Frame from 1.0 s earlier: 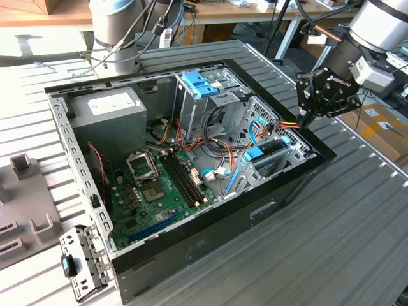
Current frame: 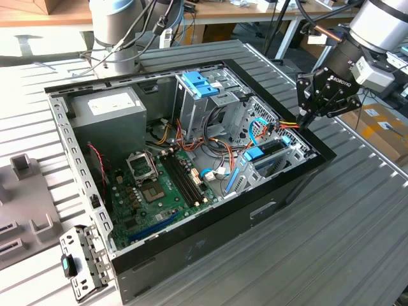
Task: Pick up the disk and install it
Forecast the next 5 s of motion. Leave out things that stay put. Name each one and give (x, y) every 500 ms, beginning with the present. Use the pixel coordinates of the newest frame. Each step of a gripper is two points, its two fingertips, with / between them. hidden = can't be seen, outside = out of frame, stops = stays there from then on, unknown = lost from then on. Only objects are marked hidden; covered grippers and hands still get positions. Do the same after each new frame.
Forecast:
gripper: (300, 122)/(303, 123) (300, 122)/(304, 123) (302, 118)/(306, 120) (300, 115)/(303, 116) (300, 115)/(303, 116) (299, 115)/(302, 116) (298, 116)/(301, 117) (296, 116)/(299, 117) (295, 117)/(298, 118) stops

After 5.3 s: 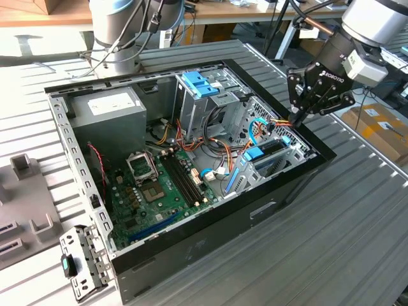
power cable plug with colored wires: (293, 124) (292, 126) (291, 128) (290, 130) (289, 132) (287, 133) (287, 134) (284, 135) (277, 138) stops
gripper: (292, 119)/(296, 120) (292, 121)/(295, 122) (293, 124)/(296, 125) (292, 125)/(295, 126) (290, 126)/(293, 127) (288, 128)/(291, 129) (286, 128)/(290, 130) (285, 130)/(289, 131) (274, 135)/(277, 136) (277, 133)/(280, 135) (277, 133)/(280, 134)

